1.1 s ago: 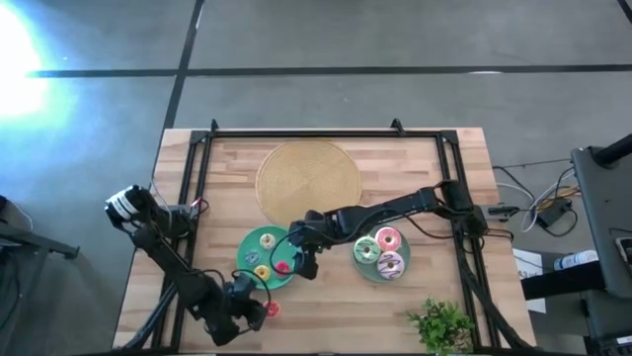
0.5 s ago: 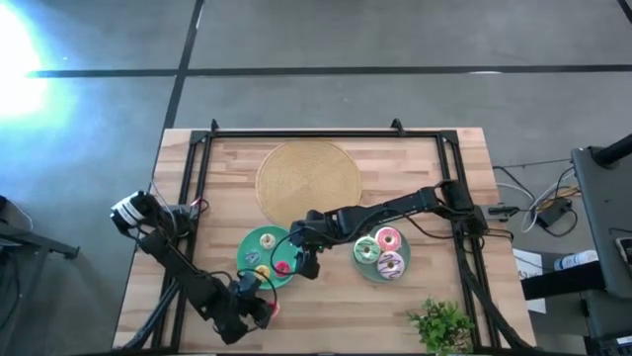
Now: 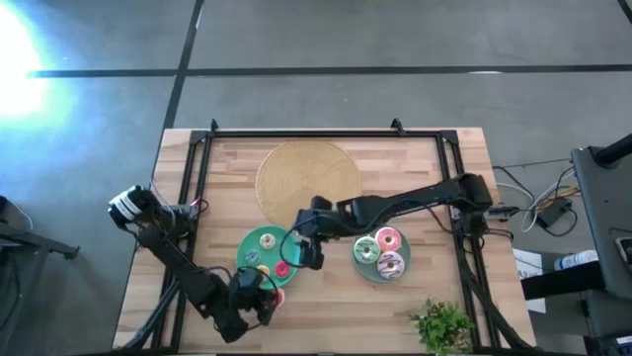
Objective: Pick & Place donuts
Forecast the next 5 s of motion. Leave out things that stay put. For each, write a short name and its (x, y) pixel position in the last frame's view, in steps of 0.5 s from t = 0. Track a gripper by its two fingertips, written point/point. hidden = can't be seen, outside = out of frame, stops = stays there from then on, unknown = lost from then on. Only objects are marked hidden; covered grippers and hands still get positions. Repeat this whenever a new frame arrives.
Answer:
small red-iced donut: (275, 297) (285, 240) stops
robot's left gripper: (277, 297)/(277, 297) (286, 239)/(286, 239) (281, 242)/(286, 246) (279, 252)/(283, 259) (260, 240)/(263, 245) (265, 222)/(261, 230) (256, 218)/(252, 225) (253, 223)/(249, 228) (252, 222)/(247, 227) (247, 219)/(243, 228) (250, 210)/(248, 220)
robot's right gripper: (297, 244)/(300, 230) (315, 232)/(319, 218) (326, 227)/(331, 215) (347, 218)/(353, 207) (402, 211)/(408, 205) (404, 206)/(406, 197) (403, 215)/(404, 207) stops

